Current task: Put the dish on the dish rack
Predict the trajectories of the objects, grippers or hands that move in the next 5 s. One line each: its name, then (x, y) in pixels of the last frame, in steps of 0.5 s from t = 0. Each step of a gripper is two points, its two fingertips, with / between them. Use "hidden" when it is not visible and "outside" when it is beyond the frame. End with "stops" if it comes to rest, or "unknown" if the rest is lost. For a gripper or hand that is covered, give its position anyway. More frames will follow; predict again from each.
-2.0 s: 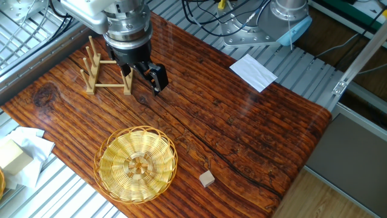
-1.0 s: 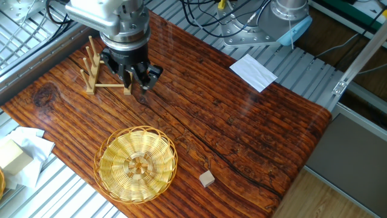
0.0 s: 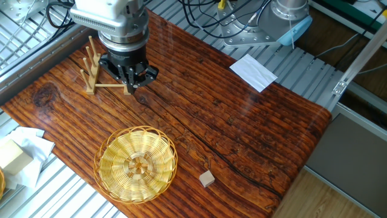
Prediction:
gripper: (132, 88)/(132, 88) (132, 88)/(132, 88) (133, 88)/(133, 88) (132, 88)/(132, 88) (131, 93)/(130, 93) (132, 102)/(131, 101) (133, 106)/(133, 106) (132, 101)/(132, 101) (131, 94)/(131, 93) (127, 94)/(126, 94) (123, 96)/(123, 96)

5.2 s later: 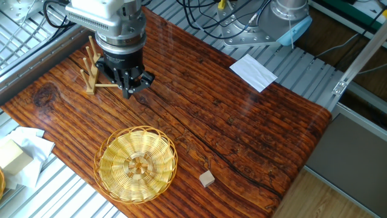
gripper: (122, 97)/(122, 97) (124, 97)/(124, 97) (130, 100)/(130, 100) (132, 112)/(128, 111) (123, 117)/(116, 116) (122, 125)/(110, 124) (128, 129)/(119, 128) (126, 131)/(112, 130) (120, 134)/(106, 133) (119, 138)/(105, 136) (117, 140)/(103, 139)

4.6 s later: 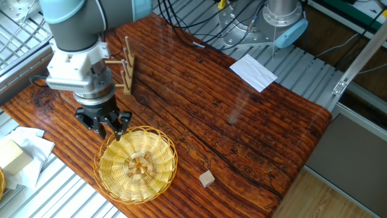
yellow wicker dish: (136, 165) (136, 165) (138, 165) (141, 155) (145, 139) (148, 123) (145, 109) (146, 96) (146, 80) (145, 64) (141, 50)
gripper: (119, 137)/(105, 136) (118, 140)/(103, 138) (117, 142)/(104, 141) (108, 142)/(108, 142) (109, 130)/(108, 130) (114, 110)/(113, 110) (114, 94)/(113, 94) (115, 82)/(115, 82) (114, 67)/(113, 67) (113, 55)/(113, 55) (109, 39)/(109, 39)

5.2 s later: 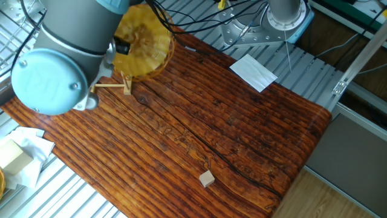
yellow wicker dish: (139, 43) (134, 35) (124, 28) (118, 24) (111, 22) (104, 19) (101, 19) stops
gripper: (107, 30)/(107, 29) (98, 23)/(98, 23) (86, 14)/(86, 14) (83, 10)/(82, 10) (73, 4)/(73, 4) (67, 3)/(66, 2) (62, 3)/(62, 3) outside stops

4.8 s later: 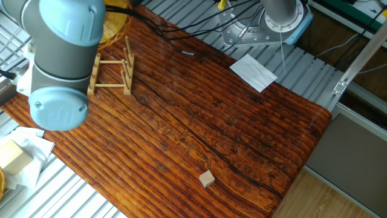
yellow wicker dish: (100, 18) (101, 18) (103, 17) (102, 19) (101, 22) (100, 24) (99, 28) (100, 31) (100, 33) stops
gripper: outside outside outside outside outside outside (58, 3)/(58, 3) (61, 7)/(60, 7) (63, 12)/(63, 12) (64, 15)/(64, 15) (66, 18)/(66, 17)

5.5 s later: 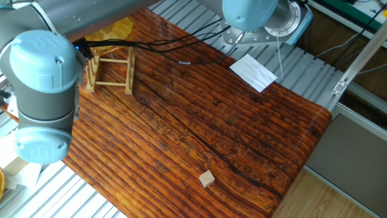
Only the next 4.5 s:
yellow wicker dish: (103, 36) (100, 34) (98, 33) (100, 36) (104, 42) (108, 48) (109, 53) stops
gripper: (70, 19)/(69, 19) (61, 14)/(60, 14) (60, 16)/(60, 16) (62, 21)/(62, 20) (72, 32)/(61, 22) (71, 41)/(59, 31) (66, 36)/(54, 27) (68, 35)/(62, 31) (94, 50)/(94, 49) (124, 71)/(123, 71)

